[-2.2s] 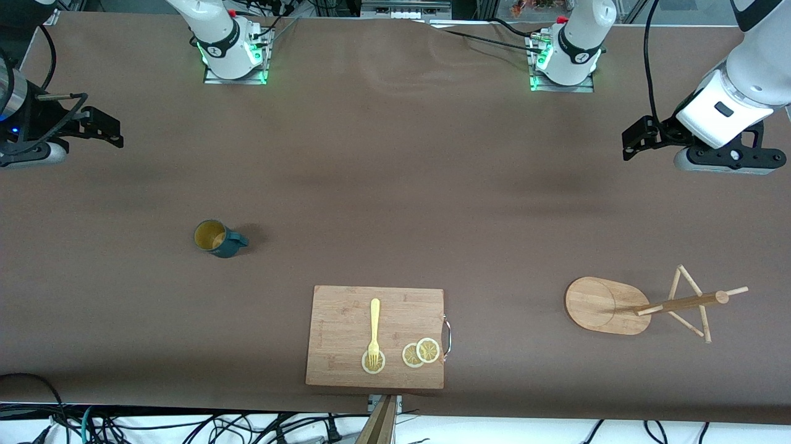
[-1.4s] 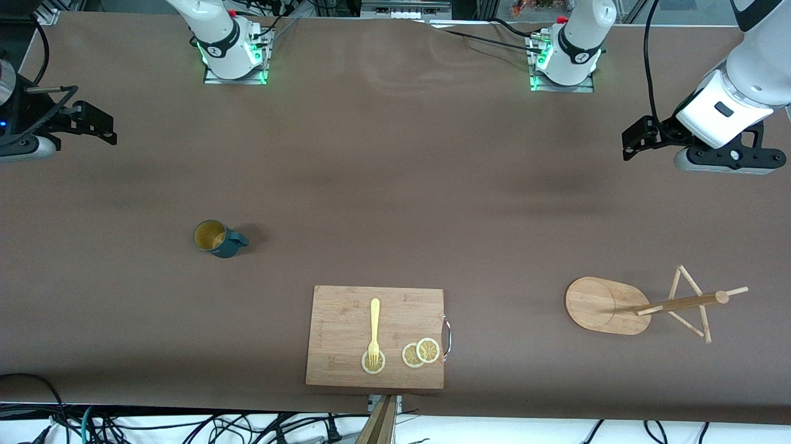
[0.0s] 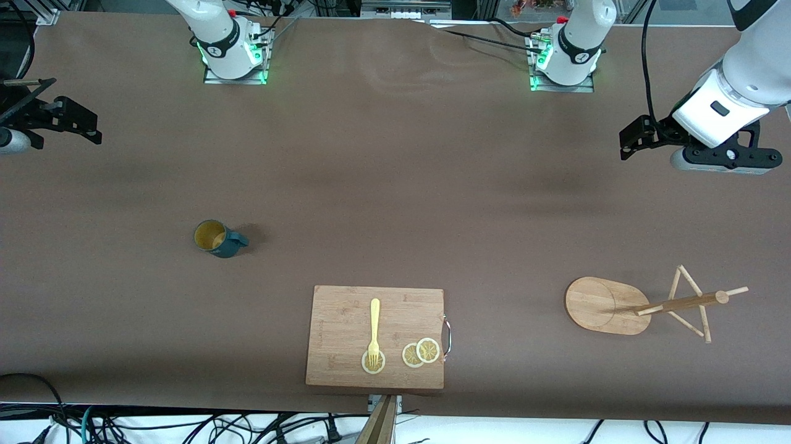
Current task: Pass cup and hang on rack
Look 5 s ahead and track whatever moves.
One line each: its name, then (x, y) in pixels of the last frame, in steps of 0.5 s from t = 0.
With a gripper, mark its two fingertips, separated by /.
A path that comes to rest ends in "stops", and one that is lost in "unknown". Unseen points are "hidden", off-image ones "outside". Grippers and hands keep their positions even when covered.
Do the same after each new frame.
teal mug with yellow interior: (219, 238) (219, 238) (219, 238) (219, 238) (219, 238) (219, 238) (234, 238) (264, 237) (342, 218) (420, 196) (451, 185)
robot's right gripper: (46, 145)/(99, 140) (56, 156)/(107, 151) (101, 199)/(144, 194) (152, 224)/(188, 220) (176, 235)/(210, 232) (192, 242)/(218, 239) (205, 242)/(207, 241) (242, 241)/(244, 241) (325, 222)/(326, 221) (408, 198)/(409, 197) (434, 187)/(436, 187)

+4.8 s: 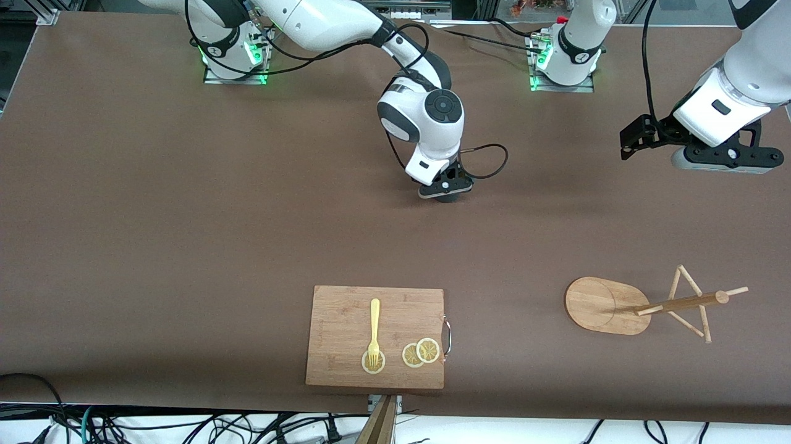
robot's left gripper: (624, 155)/(673, 158) (624, 155)/(673, 158) (622, 154)/(671, 158) (620, 154)/(668, 158) (615, 152)/(661, 156) (607, 105)/(655, 121) (593, 133)/(625, 162) (549, 175)/(562, 213) (512, 184)/(514, 220) (488, 172)/(488, 204) (469, 171)/(469, 201)
robot's right gripper: (433, 186)/(434, 186) (435, 189)/(436, 188) (433, 190)/(442, 189) (417, 191)/(431, 190) (284, 223)/(327, 227) (172, 200)/(217, 204) (107, 145)/(152, 147) (109, 144)/(154, 147) (99, 148)/(146, 151) (99, 154)/(146, 159) (99, 154)/(146, 159)

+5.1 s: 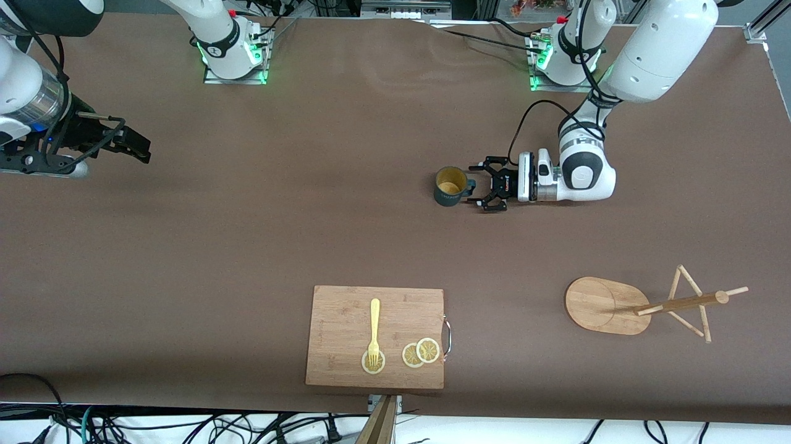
teal mug with yellow interior: (452, 186) (450, 186) (462, 191) (477, 196) (509, 200) (560, 203) (612, 206) (633, 218) (650, 232) (663, 250) (671, 267)
robot's left gripper: (468, 171)/(467, 200) (461, 180)/(460, 188) (463, 184)/(463, 191) (475, 187)/(475, 194) (532, 184)/(531, 191) (594, 183)/(592, 190) (630, 189)/(626, 193) (653, 201)/(648, 203) (670, 215)/(664, 216) (680, 229)/(674, 229) (690, 249)/(683, 249)

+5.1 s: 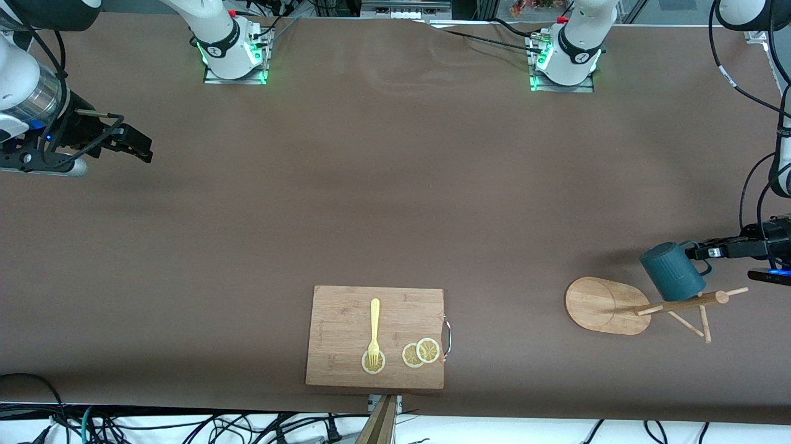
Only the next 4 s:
robot's left gripper: (693, 254)/(687, 253) (697, 259)/(691, 258) (701, 261)/(692, 260) (734, 262)/(705, 259) (727, 243)/(725, 242) (703, 231)/(734, 233) (688, 220)/(737, 226) (667, 190)/(721, 202) (650, 182)/(702, 194)

